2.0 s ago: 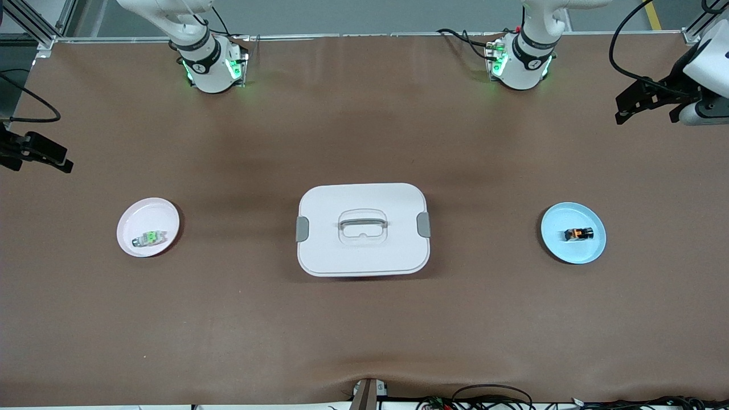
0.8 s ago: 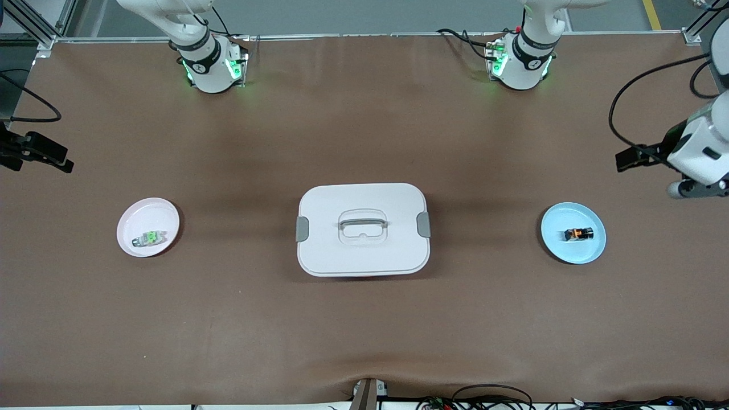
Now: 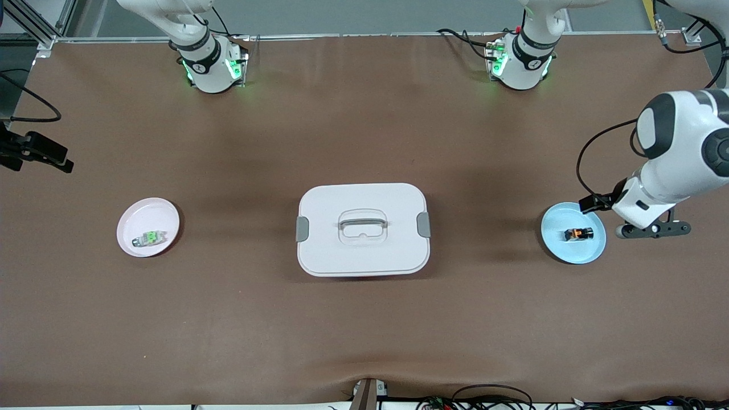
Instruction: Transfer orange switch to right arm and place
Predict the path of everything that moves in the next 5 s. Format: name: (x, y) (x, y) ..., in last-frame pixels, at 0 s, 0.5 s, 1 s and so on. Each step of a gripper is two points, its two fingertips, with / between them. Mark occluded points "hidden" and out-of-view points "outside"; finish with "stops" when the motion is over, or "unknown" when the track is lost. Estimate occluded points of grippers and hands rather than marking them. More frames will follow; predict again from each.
orange and black switch: (579, 233) (579, 233) (579, 233) (579, 233) (579, 233) (579, 233) (580, 233) (585, 230) (585, 225) (563, 214) (507, 196)
robot's left gripper: (584, 211)/(622, 209) (573, 227)/(607, 224) (575, 231)/(608, 230) (572, 231)/(604, 231) (568, 234)/(600, 234) (565, 235)/(596, 235) (566, 235)/(589, 235) (575, 234)/(600, 234) (578, 227)/(603, 225) (558, 216)/(582, 211) (499, 200)/(520, 191)
robot's right gripper: (22, 167)/(70, 169) (22, 167)/(70, 169) (22, 167)/(70, 169) (22, 167)/(70, 168) (22, 167)/(70, 168) (24, 166)/(71, 167) (24, 166)/(71, 167) (24, 166)/(71, 167) (34, 165)/(80, 167) (101, 147)/(145, 155) (164, 126)/(204, 134)

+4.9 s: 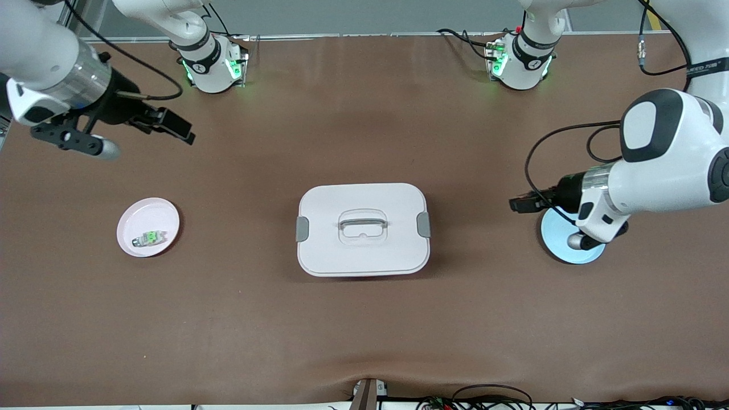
orange and black switch: (519, 202) (451, 173) (397, 164) (371, 164) (347, 163) (336, 164) stops
robot's left gripper: (511, 204)/(532, 196) (444, 177)/(465, 164) (389, 171)/(408, 154) (356, 178)/(372, 156) (336, 174)/(351, 151) (330, 173)/(344, 150) stops
robot's right gripper: (153, 130)/(192, 140) (215, 112)/(257, 114) (252, 129)/(291, 130) (296, 128)/(333, 131) (306, 143)/(339, 147) (306, 152)/(339, 155) (316, 155)/(348, 156) (317, 158)/(348, 160) (317, 165)/(346, 168) (327, 166)/(355, 171) (332, 167)/(357, 171)

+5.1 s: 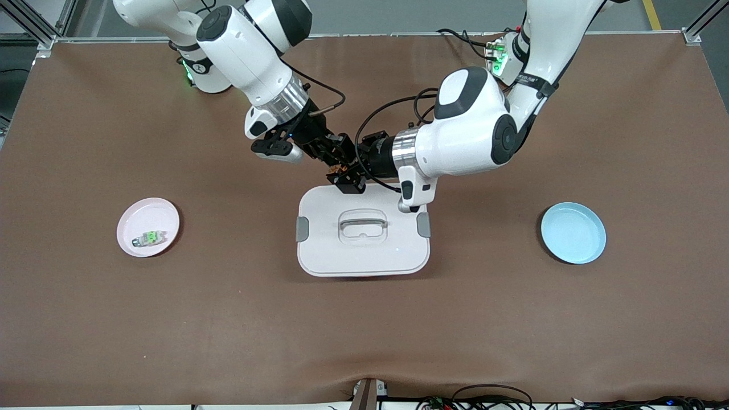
orange and black switch: (335, 170) (334, 170) (333, 170) (312, 167) (287, 171) (234, 183) (176, 195) (124, 208) (113, 219) (130, 221) (141, 221)
robot's left gripper: (330, 178)/(344, 155) (328, 177)/(342, 154) (332, 187)/(350, 155) (362, 213)/(376, 180) (408, 228)/(424, 197) (489, 241)/(511, 213) (560, 244)/(588, 219) (621, 230)/(658, 212) (640, 189)/(686, 177) (632, 169)/(680, 161) (623, 164)/(673, 159)
robot's right gripper: (336, 168)/(356, 171) (342, 169)/(355, 171) (343, 170)/(352, 171) (325, 169)/(328, 169) (305, 167)/(308, 167) (239, 181)/(242, 180) (178, 198)/(181, 196) (125, 212)/(128, 209) (109, 229)/(111, 226) (132, 232)/(133, 229) (143, 227)/(144, 225)

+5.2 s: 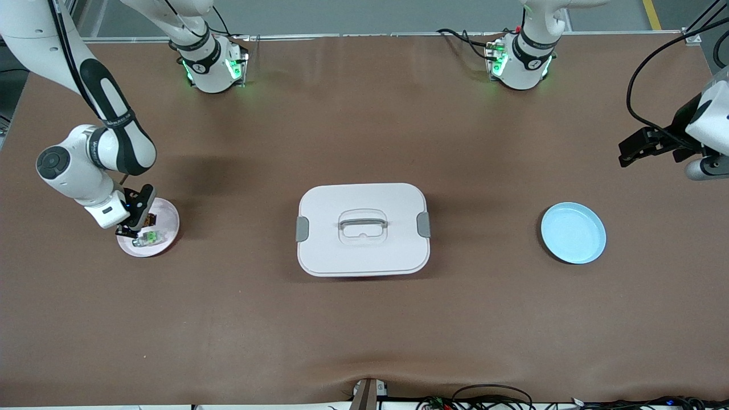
robot's left gripper: (623, 162)/(672, 158) (624, 149)/(674, 144) (624, 150)/(674, 145) (620, 150)/(668, 146) (603, 148)/(652, 146) (606, 143)/(655, 143) (613, 144)/(663, 143) stops
robot's right gripper: (144, 226)/(145, 224) (143, 226)/(144, 223) (138, 232)/(146, 215) (133, 237)/(145, 210) (123, 239)/(136, 212) (102, 237)/(116, 206) (89, 218)/(109, 182) (77, 191)/(110, 161) (32, 186)/(78, 163) (3, 174)/(55, 173) (16, 174)/(63, 178)

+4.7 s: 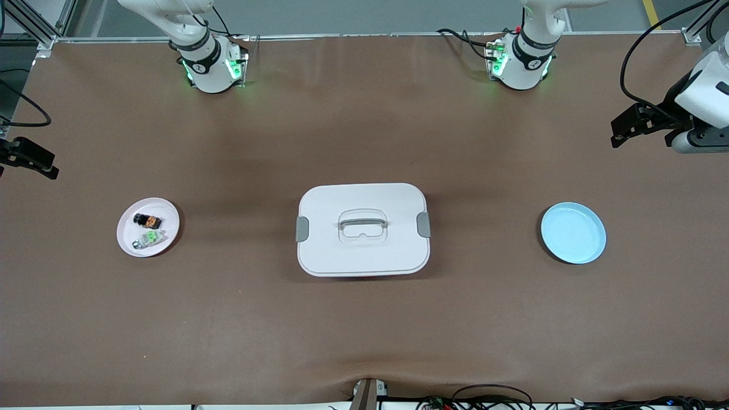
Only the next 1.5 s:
robot's right gripper: (3, 174)/(55, 175) (24, 176)/(69, 180) (21, 161)/(64, 166) (32, 151)/(74, 155)

